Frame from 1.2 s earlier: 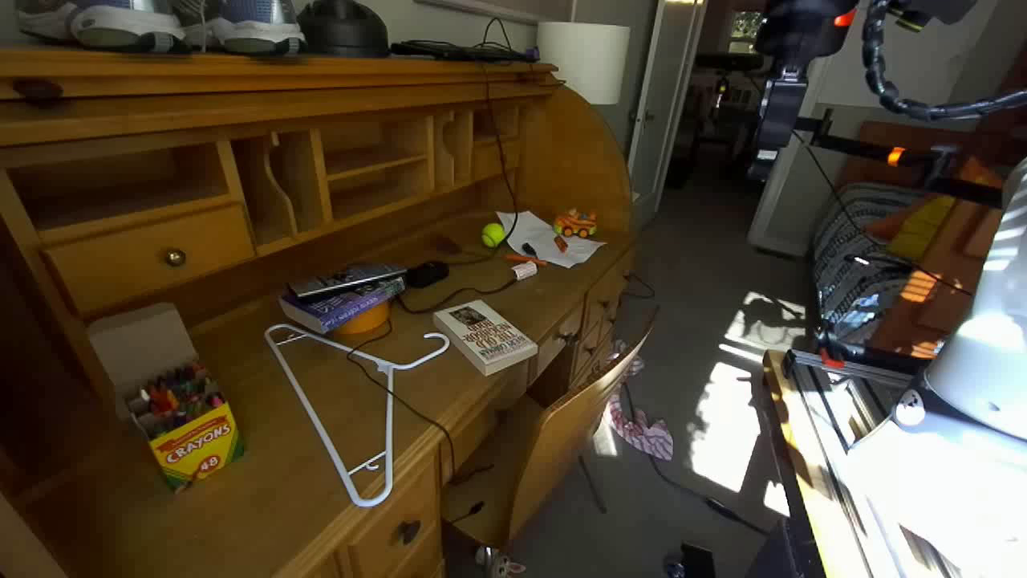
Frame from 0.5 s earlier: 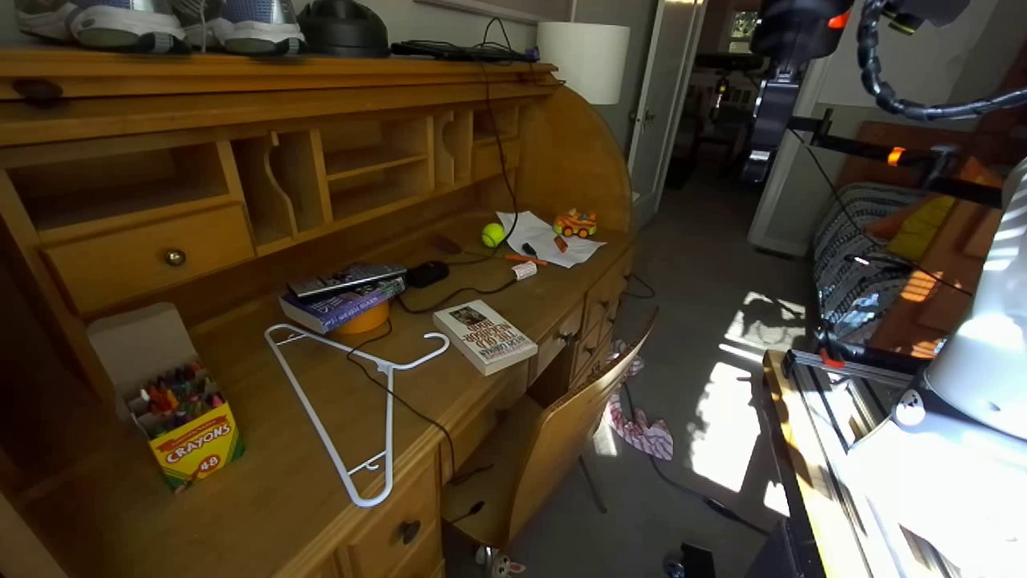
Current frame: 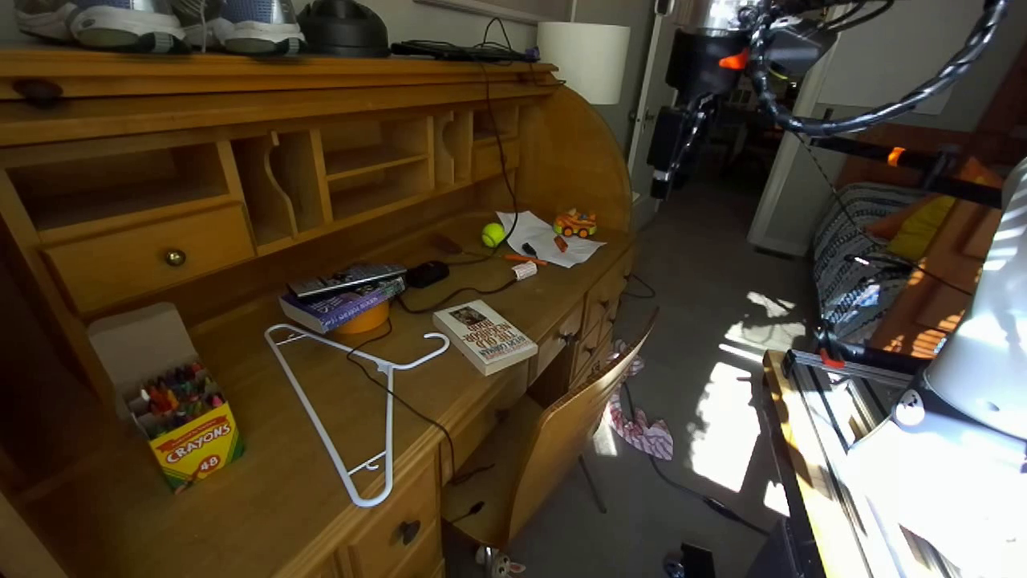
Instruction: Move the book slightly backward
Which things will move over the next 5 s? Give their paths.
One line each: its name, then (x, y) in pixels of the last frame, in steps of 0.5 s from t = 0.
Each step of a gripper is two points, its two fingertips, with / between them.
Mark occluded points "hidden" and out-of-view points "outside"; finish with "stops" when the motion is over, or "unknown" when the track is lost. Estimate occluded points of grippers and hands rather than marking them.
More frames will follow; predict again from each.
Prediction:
gripper: (685, 174)/(660, 198) (614, 202)/(582, 220) (572, 223)/(536, 239) (569, 224)/(533, 240) (537, 238)/(503, 253) (492, 277)/(479, 283) (466, 292)/(466, 292) (451, 309)/(451, 309) (449, 307)/(449, 307) (457, 303)/(456, 303) (460, 305)/(460, 305)

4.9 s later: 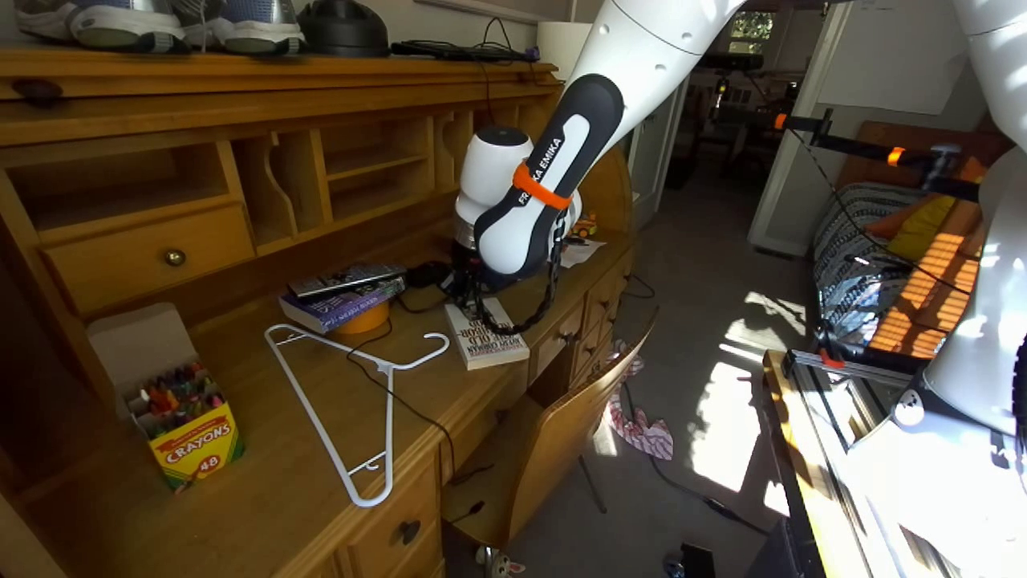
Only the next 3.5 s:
white paperback book: (486, 332) (495, 337) (500, 339) stops
gripper: (459, 304)/(459, 304) (469, 307)/(469, 308) (481, 308)/(481, 308) (490, 308)/(490, 308) (492, 308)/(491, 309) (497, 295)/(480, 308) (514, 267)/(482, 286) (577, 247)/(545, 266)

